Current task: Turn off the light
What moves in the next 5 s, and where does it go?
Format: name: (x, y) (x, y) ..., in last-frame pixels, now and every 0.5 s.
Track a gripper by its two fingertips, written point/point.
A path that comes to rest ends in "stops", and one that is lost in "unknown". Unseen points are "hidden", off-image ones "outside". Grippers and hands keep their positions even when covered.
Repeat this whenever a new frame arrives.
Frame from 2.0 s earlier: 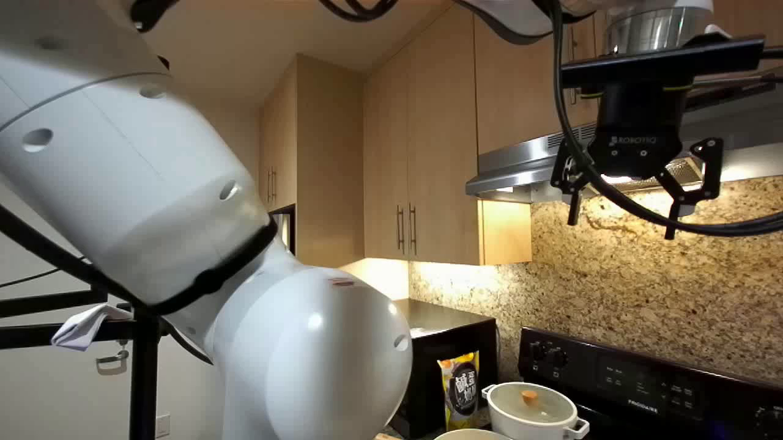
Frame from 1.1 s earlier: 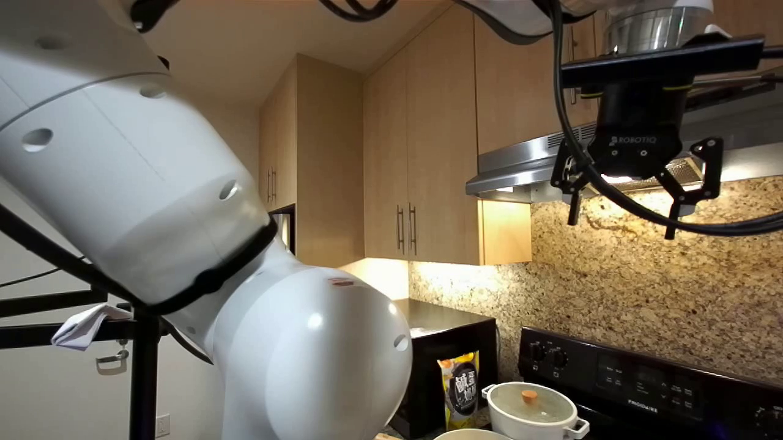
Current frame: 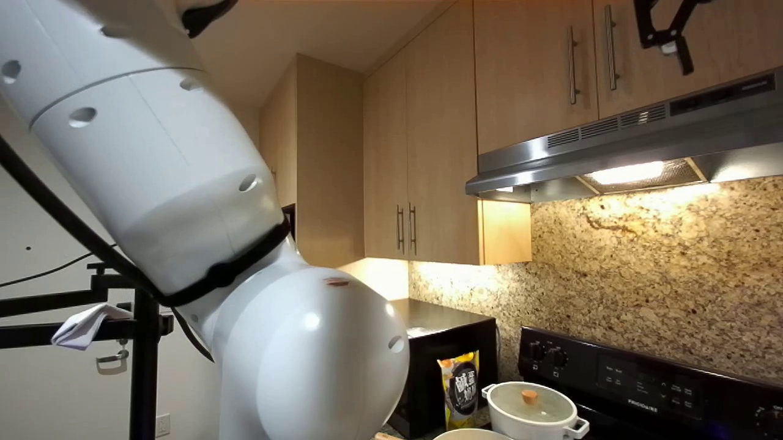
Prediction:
gripper: outside/(698, 70) (752, 9)/(668, 56) (701, 32)/(635, 65) (701, 33)/(636, 66) (700, 79)/(640, 98) (687, 89)/(632, 101) (702, 93)/(644, 103) (706, 97)/(649, 105) (712, 99)/(655, 107) (715, 100)/(658, 108) (728, 99)/(669, 107)

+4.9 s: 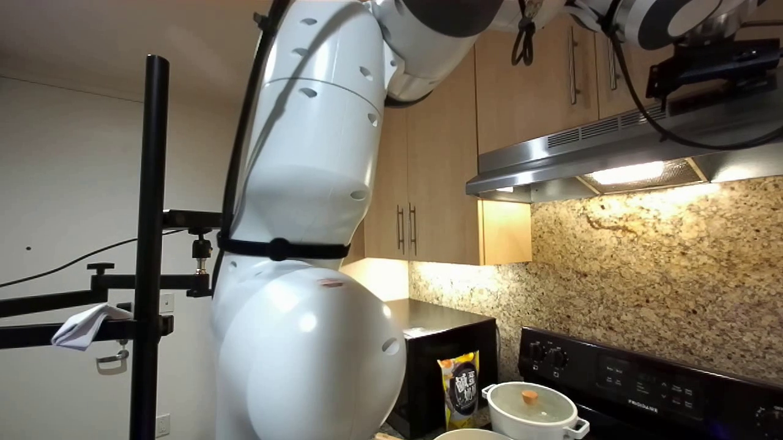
gripper: (725, 99)/(666, 107) (742, 98)/(681, 108) (735, 94)/(675, 104) (731, 86)/(670, 96) (721, 94)/(663, 102) (702, 109)/(647, 115) (712, 110)/(654, 116) (720, 102)/(661, 110) (721, 94)/(662, 103) (722, 93)/(664, 110) (709, 99)/(652, 115)

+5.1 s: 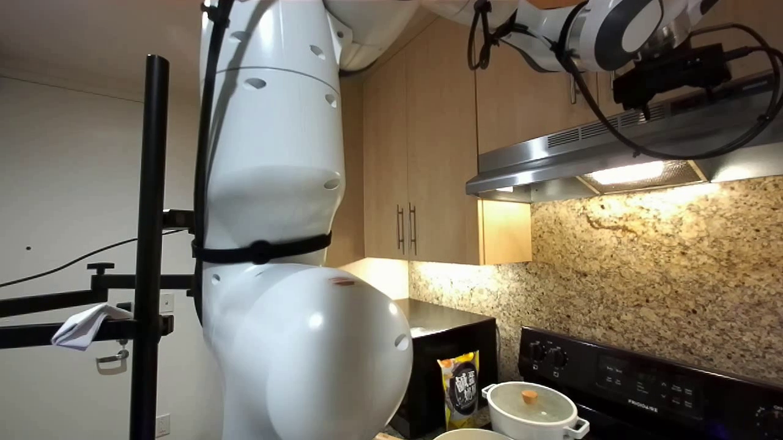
gripper: (708, 101)/(651, 116) (709, 103)/(651, 117) (711, 89)/(653, 106) (713, 90)/(655, 107) (722, 94)/(664, 111) (720, 90)/(663, 107) (720, 93)/(663, 109) (720, 93)/(663, 110) (721, 95)/(664, 112) (724, 99)/(666, 116) (733, 106)/(674, 122)

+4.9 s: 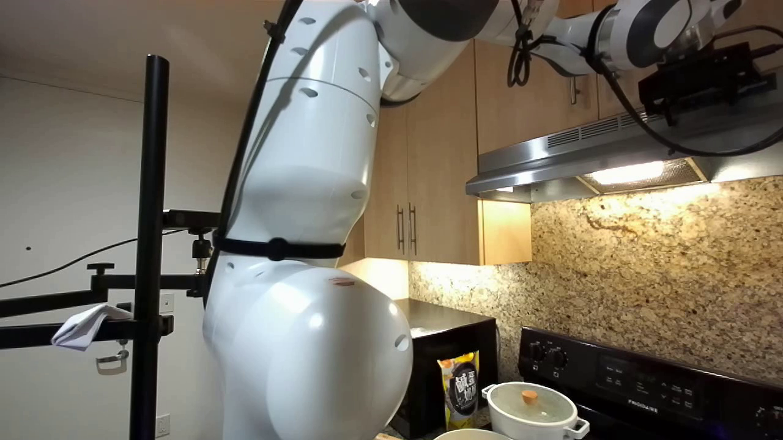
gripper: (733, 106)/(674, 122) (733, 105)/(674, 121) (730, 101)/(673, 120) (721, 90)/(667, 113) (701, 113)/(650, 131) (711, 106)/(659, 125) (721, 89)/(667, 111) (720, 88)/(666, 109) (719, 95)/(666, 116) stops

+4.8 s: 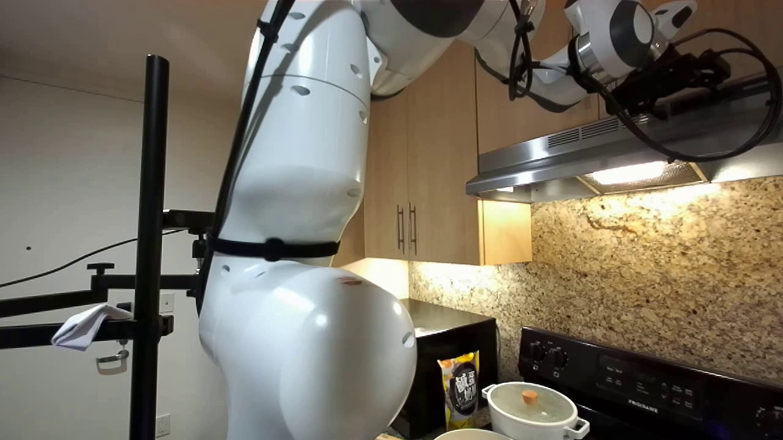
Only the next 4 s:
gripper: (720, 97)/(667, 117) (731, 96)/(677, 118) (735, 97)/(680, 118) (719, 90)/(666, 112) (650, 92)/(605, 107) (619, 98)/(572, 110) (600, 144)/(549, 150) (635, 211)/(574, 215) (607, 258)/(552, 247)

